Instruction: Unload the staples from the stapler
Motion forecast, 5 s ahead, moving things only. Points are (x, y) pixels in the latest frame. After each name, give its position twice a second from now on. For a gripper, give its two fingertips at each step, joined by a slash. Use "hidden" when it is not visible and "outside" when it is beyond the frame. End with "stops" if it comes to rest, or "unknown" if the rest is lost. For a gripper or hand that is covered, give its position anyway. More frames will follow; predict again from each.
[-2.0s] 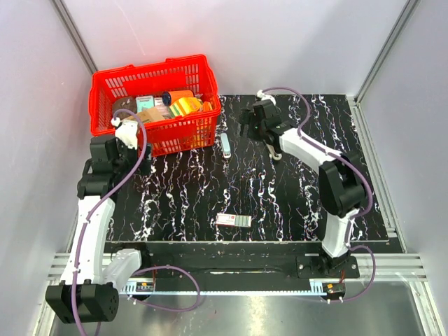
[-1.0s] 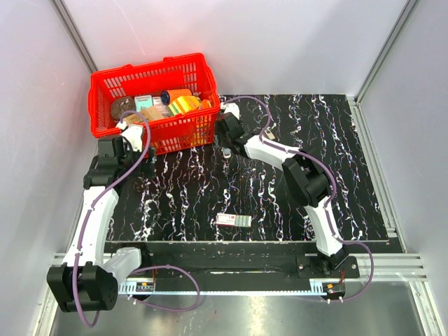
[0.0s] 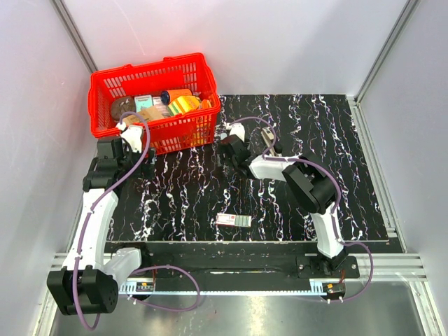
light blue stapler: (225, 146) hidden hidden hidden (186, 175) (183, 165) (181, 165) (183, 164) (186, 167) (188, 171) hidden
left gripper: (152, 176)/(143, 177) (152, 176)/(143, 177) (151, 179)/(143, 179) (153, 183)/(145, 185) (161, 188)/(152, 191) (171, 188)/(160, 193) (178, 183)/(167, 190) (180, 179)/(167, 187) (181, 175)/(171, 184) (184, 169)/(177, 178) (184, 171)/(179, 177)
right gripper: (219, 162)/(230, 164) (222, 157)/(230, 158) (218, 162)/(226, 164) (200, 185)/(206, 190) (186, 178)/(191, 184) (184, 168)/(188, 177) (182, 170)/(188, 178) (181, 172)/(188, 179) (182, 178)/(188, 184) (192, 182)/(196, 190) (204, 185)/(207, 196)

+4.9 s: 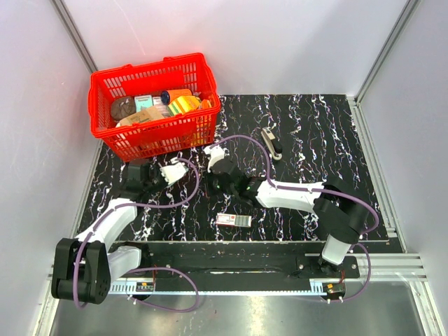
light blue stapler: hidden (182, 160) (183, 159) (185, 158) (186, 159) (187, 169) (189, 174) (199, 162) (201, 174) stops
left gripper: (184, 172)/(180, 178) (181, 164)/(174, 171) (181, 166)/(172, 175) (180, 168)/(170, 179) (182, 166)/(173, 176) (186, 169)/(181, 177) (189, 172)/(184, 180) (178, 188)/(167, 199) (182, 177)/(170, 191) (176, 172)/(166, 188) (180, 170)/(168, 185)
right gripper: (206, 185)/(208, 196) (191, 183)/(201, 194) (181, 173)/(193, 184) (177, 169)/(188, 179) (178, 171)/(189, 180) (193, 179)/(198, 192) (198, 185)/(202, 198) (199, 169)/(204, 178) (199, 179)/(206, 184) (192, 183)/(204, 184) (202, 175)/(216, 174)

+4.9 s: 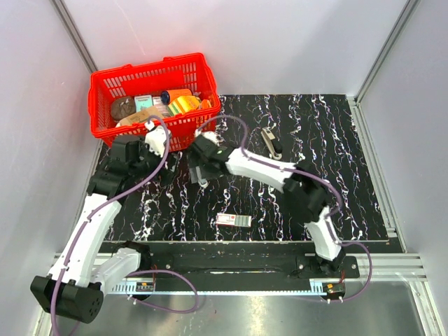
black and beige stapler: (272, 144) (272, 144) (272, 144) (271, 145) (257, 153) (246, 156) (244, 153) (243, 153) (247, 163) (254, 178) (257, 184)
left gripper: (178, 170)/(167, 185) (190, 167)/(178, 183) (190, 164)/(178, 180) (197, 165)/(186, 179) (221, 165)/(211, 176) (237, 168)/(228, 179) (241, 168)/(233, 180) (240, 167)/(233, 179) (242, 167)/(236, 177) (251, 169)/(246, 177) (252, 173)/(248, 180)
right gripper: (192, 181)/(206, 181) (263, 133)/(276, 136) (265, 142)/(278, 144) (267, 147)/(277, 148) (256, 157)/(262, 162) (245, 161)/(251, 168) (242, 158)/(248, 167) (241, 161)/(246, 170) (242, 176)/(248, 184) (252, 193)/(259, 201) (259, 197)/(265, 207)

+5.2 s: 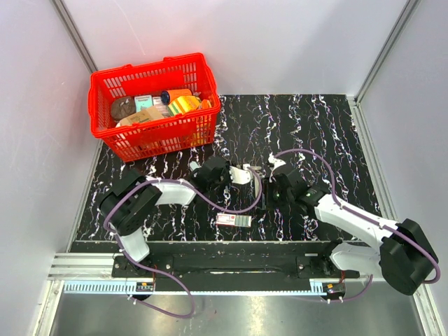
black and beige stapler: (258, 185) (257, 151) (271, 162) stops
left gripper: (253, 174)/(249, 181) (255, 160)/(250, 171) (220, 167)/(208, 178) (215, 176)/(201, 185) (220, 180)/(206, 187) (229, 188)/(218, 192) (230, 189)/(219, 194) (232, 191)/(221, 195) (234, 184)/(223, 188) (232, 182)/(220, 185) (230, 183)/(218, 185)
right gripper: (260, 197)/(265, 207) (258, 165)/(263, 173) (269, 163)/(277, 165) (265, 161)/(274, 164) (262, 158)/(273, 169) (267, 171)/(271, 184) (269, 169)/(272, 183) (272, 172)/(274, 186) (277, 172)/(277, 186) stops

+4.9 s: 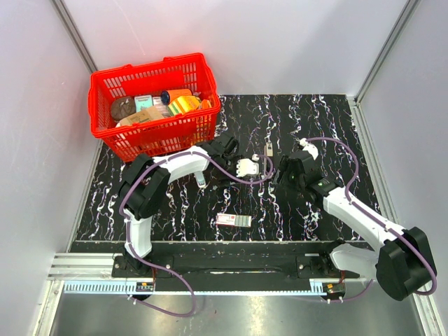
small strip of staples: (215, 188) (215, 188) (215, 188) (215, 188) (215, 188) (215, 188) (221, 181) (225, 180) stops
left gripper: (230, 183)/(218, 186) (230, 182)/(218, 184) (228, 183)/(217, 185) (226, 181)/(217, 183) (223, 182)/(216, 184) (217, 185)/(212, 190) (222, 178)/(219, 183) (224, 176)/(223, 182) (225, 180)/(223, 183) stops
right gripper: (277, 171)/(276, 186) (277, 171)/(277, 186) (277, 171)/(277, 186) (277, 171)/(276, 186) (270, 170)/(273, 184) (246, 164)/(259, 173) (233, 176)/(248, 183) (226, 182)/(241, 190) (224, 183)/(239, 190) stops

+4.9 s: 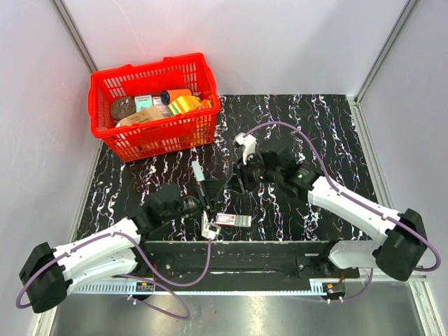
left gripper: (227, 180)/(225, 184) (227, 179)/(225, 185) (224, 163)/(222, 183) (225, 195)/(213, 225) (229, 208)/(217, 214) (228, 197)/(210, 206) (228, 191)/(214, 198) (230, 194)/(216, 201) (228, 205)/(216, 211) (225, 206)/(213, 212) (225, 190)/(212, 202)
right gripper: (225, 185)/(237, 191) (226, 185)/(234, 190) (233, 189)/(237, 195) (254, 190)/(259, 197) (268, 185)/(273, 191) (254, 205)/(260, 210) (239, 226)/(245, 231) (235, 221)/(240, 228) (234, 221)/(239, 227) (234, 221)/(240, 228) (235, 225)/(242, 233)

